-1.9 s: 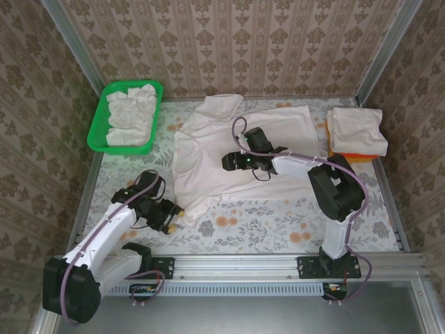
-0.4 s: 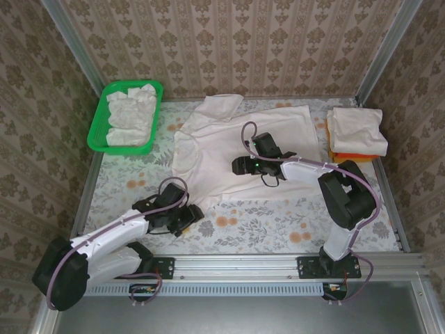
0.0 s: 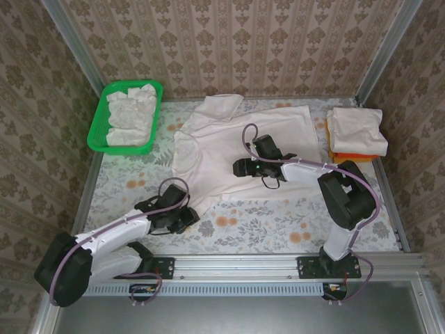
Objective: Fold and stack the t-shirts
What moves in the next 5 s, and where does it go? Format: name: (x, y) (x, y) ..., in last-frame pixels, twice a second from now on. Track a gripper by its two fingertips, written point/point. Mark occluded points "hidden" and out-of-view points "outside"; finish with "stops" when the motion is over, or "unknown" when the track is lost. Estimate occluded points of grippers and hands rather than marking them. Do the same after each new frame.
white t-shirt with red print: (243, 154) (243, 154) (244, 153) (244, 152) (244, 149) (242, 147) (242, 146) (242, 144) (243, 141) stops
robot's left gripper: (190, 224)/(196, 220) (194, 217)/(194, 217) (196, 200)/(196, 200) (193, 202)/(193, 202) (184, 192)/(185, 192) (182, 190)/(182, 190) (182, 194)/(182, 194) (178, 176)/(178, 175) (179, 162)/(179, 162) (178, 157)/(178, 157) (177, 156)/(177, 156)
robot's right gripper: (236, 169)/(250, 168) (249, 164)/(264, 164) (318, 175)/(332, 186) (319, 190)/(323, 194) (327, 178)/(327, 178) (326, 177)/(326, 177) (324, 171)/(324, 171) (321, 160)/(321, 160) (318, 149)/(318, 149) (317, 144)/(317, 144) (317, 141)/(317, 141)

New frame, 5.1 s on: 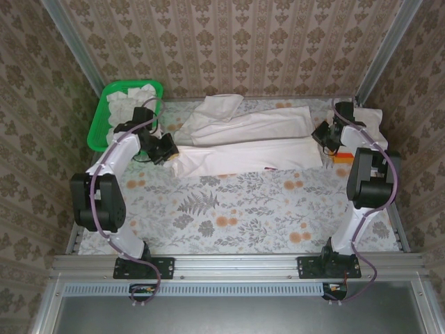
white t-shirt with red print: (244, 139) (244, 139) (244, 139) (244, 143) (244, 147) (245, 154) (247, 161) stops
robot's left gripper: (177, 155)/(177, 155) (177, 153)/(177, 152) (173, 150)/(191, 137) (197, 156)/(215, 145) (189, 179)/(208, 168) (171, 178)/(189, 167) (179, 193)/(184, 188) (193, 173)/(193, 173) (215, 161)/(215, 161) (228, 156)/(230, 155) (209, 153)/(231, 147)
robot's right gripper: (317, 139)/(317, 140) (315, 140)/(315, 140) (302, 131)/(316, 140) (280, 150)/(294, 157) (287, 178)/(301, 185) (286, 185)/(300, 193) (281, 178)/(296, 185) stops

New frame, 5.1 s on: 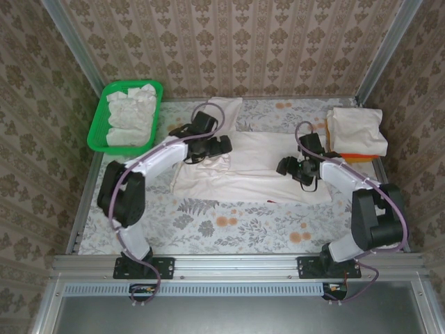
white t-shirt with red print: (247, 162) (247, 162) (245, 169) (244, 175) stops
robot's left gripper: (204, 155)/(226, 148) (192, 173)/(199, 169) (185, 195)/(192, 189) (174, 179)/(186, 170) (185, 131)/(198, 126) (194, 125)/(205, 125) (203, 130)/(205, 130) (206, 132)/(206, 132) (203, 132)/(203, 132) (202, 131)/(202, 131) (198, 122)/(198, 122)
robot's right gripper: (280, 171)/(295, 178) (276, 163)/(290, 170) (271, 181)/(287, 186) (270, 173)/(285, 179) (273, 167)/(288, 173) (275, 170)/(290, 176) (276, 171)/(292, 177) (303, 150)/(316, 159) (316, 148)/(324, 153) (318, 153)/(318, 154) (322, 147)/(322, 147)

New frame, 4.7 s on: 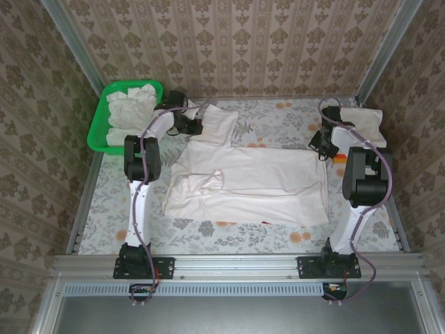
white t-shirt with red print: (243, 179) (243, 178) (242, 184) (241, 191) (242, 195) stops
robot's left gripper: (201, 132)/(201, 132) (199, 115)/(199, 115) (200, 129)/(200, 129) (199, 138)/(199, 138) (193, 154)/(194, 154) (191, 172)/(191, 172) (184, 176)/(184, 176) (181, 167)/(181, 167) (181, 177)/(181, 177) (182, 193)/(183, 193) (167, 201)/(187, 195)
robot's right gripper: (320, 151)/(320, 151) (323, 147)/(323, 147) (326, 155)/(326, 156) (328, 178)/(329, 178) (327, 189)/(328, 190) (326, 194)/(326, 194) (324, 203)/(324, 203) (326, 170)/(326, 170) (326, 190)/(326, 190) (326, 197)/(326, 197) (318, 186)/(334, 196)

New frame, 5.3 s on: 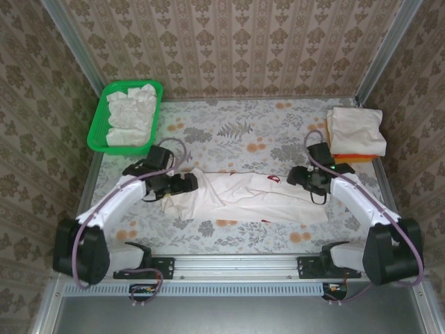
robot's left gripper: (172, 191)/(193, 186) (170, 184)/(188, 180) (164, 197)/(179, 189) (172, 193)/(178, 189) (175, 194)/(175, 193) (173, 193)/(173, 193) (173, 193)/(173, 193) (173, 194)/(174, 194) (174, 195)/(174, 194) (174, 188)/(174, 188) (179, 168)/(179, 168)
robot's right gripper: (293, 179)/(310, 186) (277, 181)/(294, 187) (230, 169)/(244, 166) (201, 182)/(204, 181) (204, 180)/(212, 176) (209, 176)/(209, 176) (201, 179)/(209, 177) (199, 182)/(209, 179) (198, 181)/(207, 179) (204, 179)/(205, 178) (216, 183)/(216, 183)

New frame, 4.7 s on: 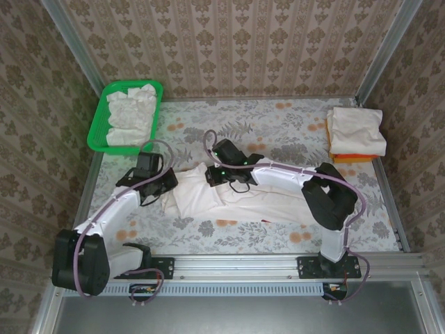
white t-shirt with red print: (243, 197) (243, 197) (244, 198) (244, 198) (250, 191) (243, 184) (236, 177) stops
robot's left gripper: (174, 181)/(174, 181) (182, 170)/(183, 170) (175, 180)/(189, 178) (193, 190)/(196, 189) (197, 195)/(198, 194) (204, 142)/(208, 140) (215, 127)/(223, 124) (210, 123)/(228, 119) (190, 144)/(209, 140) (177, 171)/(198, 167) (177, 171)/(197, 166)
robot's right gripper: (208, 177)/(208, 177) (217, 184)/(217, 184) (216, 182)/(225, 180) (207, 171)/(213, 170) (210, 179)/(214, 179) (246, 151)/(250, 152) (254, 153)/(260, 156) (254, 154)/(270, 154) (235, 220)/(239, 199) (243, 243)/(240, 225) (243, 233)/(243, 232)

